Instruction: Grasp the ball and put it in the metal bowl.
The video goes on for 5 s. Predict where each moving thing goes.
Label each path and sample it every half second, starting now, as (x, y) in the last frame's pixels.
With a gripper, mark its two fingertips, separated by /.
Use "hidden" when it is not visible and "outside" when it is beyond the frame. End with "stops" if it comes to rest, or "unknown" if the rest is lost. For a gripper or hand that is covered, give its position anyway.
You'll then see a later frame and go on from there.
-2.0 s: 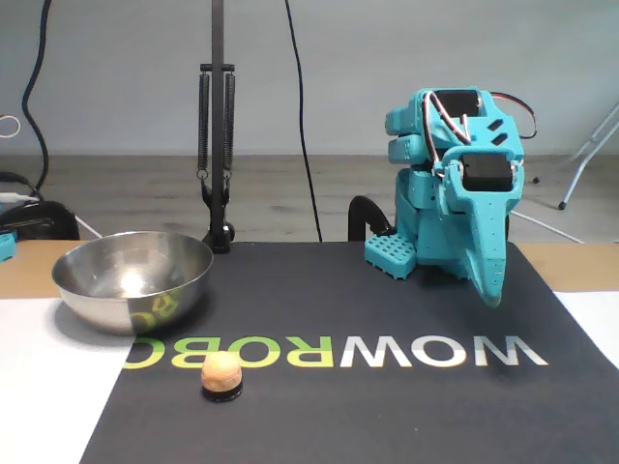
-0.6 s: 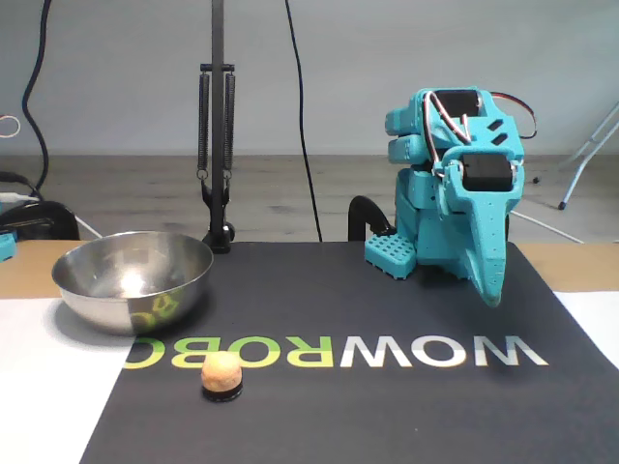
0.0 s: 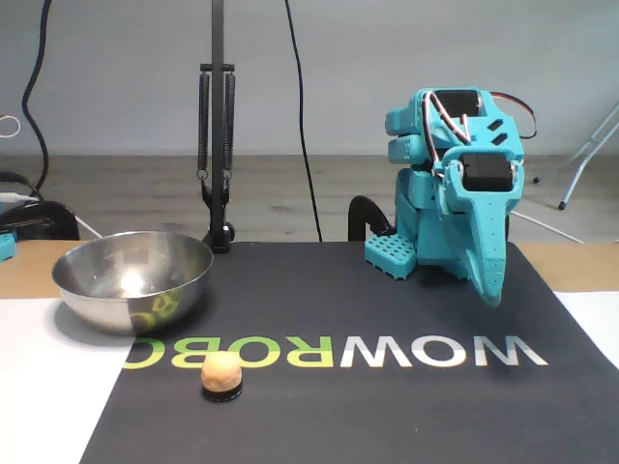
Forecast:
gripper: (491, 301)/(491, 300) (491, 301)/(491, 300) (491, 301)/(491, 300) (496, 300)/(496, 300) (496, 258)/(496, 258) (475, 219)/(475, 219) (451, 227)/(451, 227) (394, 262)/(394, 262) (358, 288)/(358, 288) (318, 305)/(318, 305) (312, 307)/(312, 307)

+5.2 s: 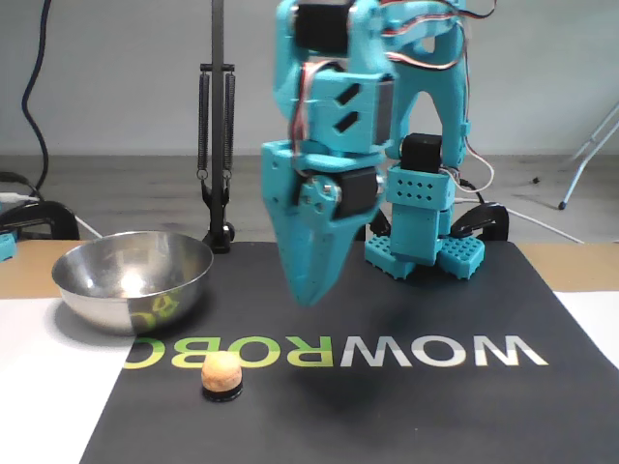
gripper: (306, 306)/(306, 306) (282, 318)/(282, 318) (261, 336)/(261, 336) (234, 326)/(234, 326) (216, 327)/(216, 327) (201, 341)/(201, 341) (230, 340)/(230, 340) (230, 340)/(230, 340) (225, 343)/(225, 343) (225, 344)/(225, 344) (226, 348)/(238, 357)

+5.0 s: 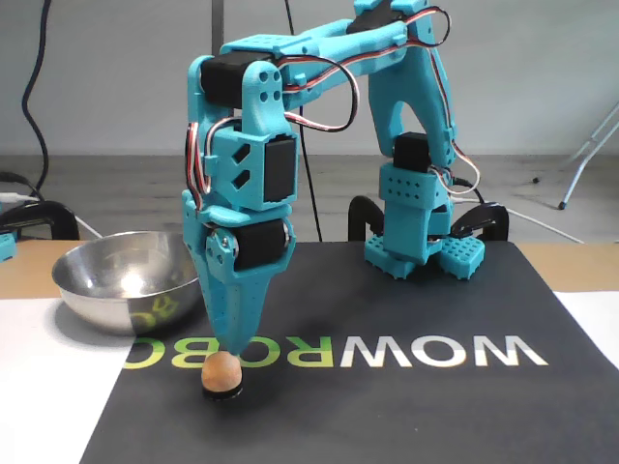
gripper: (226, 348)/(238, 357) (226, 349)/(254, 371) (225, 350)/(256, 374) (219, 346)/(248, 371) (217, 345)/(245, 371) (217, 345)/(245, 371) (217, 345)/(246, 371) (221, 350)/(257, 384) (216, 353)/(253, 387) (215, 361)/(251, 396) (213, 368)/(250, 405)

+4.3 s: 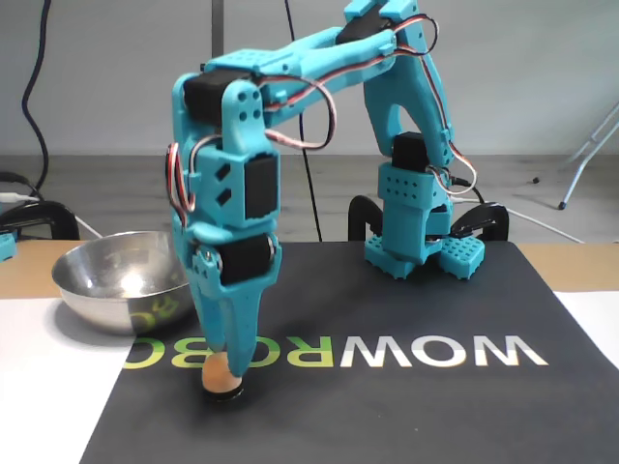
gripper: (218, 355)/(254, 389) (212, 366)/(249, 403) (213, 369)/(250, 406) (213, 371)/(251, 408) (199, 383)/(235, 422) (199, 382)/(234, 421) (201, 383)/(237, 422) (206, 380)/(242, 418) (211, 377)/(247, 416) (211, 378)/(239, 408) (210, 377)/(237, 407)

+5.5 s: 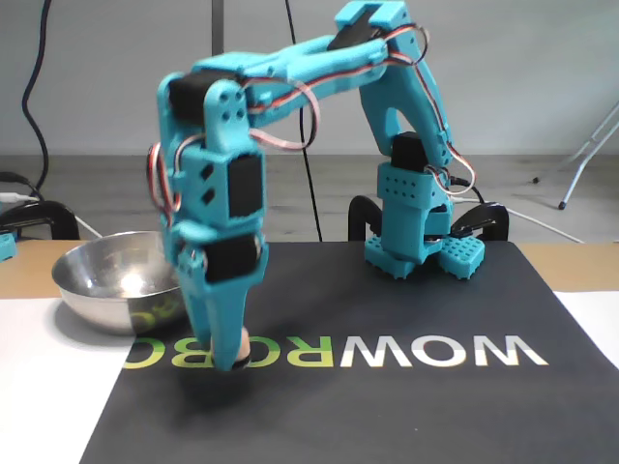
orange ball with black base: (230, 346) (249, 280) (222, 249) (198, 233) (181, 228) (155, 247) (142, 254) (138, 254) (138, 254) (136, 259) (128, 290)
gripper: (208, 354)/(235, 381) (225, 292)/(254, 315) (199, 257)/(218, 277) (175, 237)/(180, 256) (164, 232)/(164, 250) (134, 253)/(117, 272) (141, 257)/(94, 267) (141, 256)/(92, 265) (141, 255)/(92, 264) (140, 255)/(92, 264) (140, 254)/(81, 265)

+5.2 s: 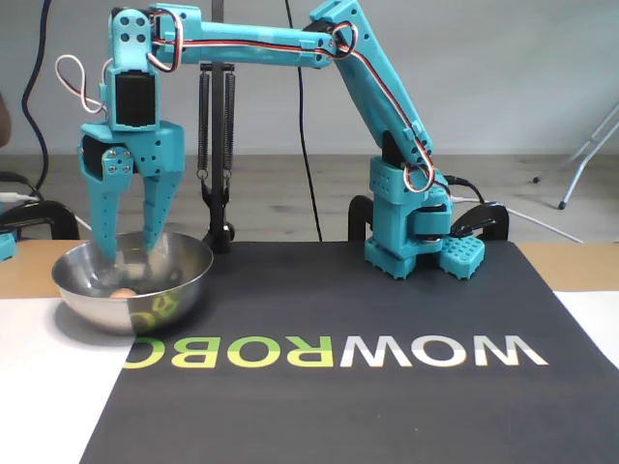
gripper: (140, 254)/(81, 265) (141, 255)/(82, 266) (141, 255)/(82, 266) (140, 253)/(139, 253) (158, 271)/(158, 271) (267, 262)/(267, 262) (374, 278)/(374, 278) (453, 279)/(453, 279) (471, 300)/(471, 300) (478, 301)/(478, 301) (481, 294)/(481, 294)

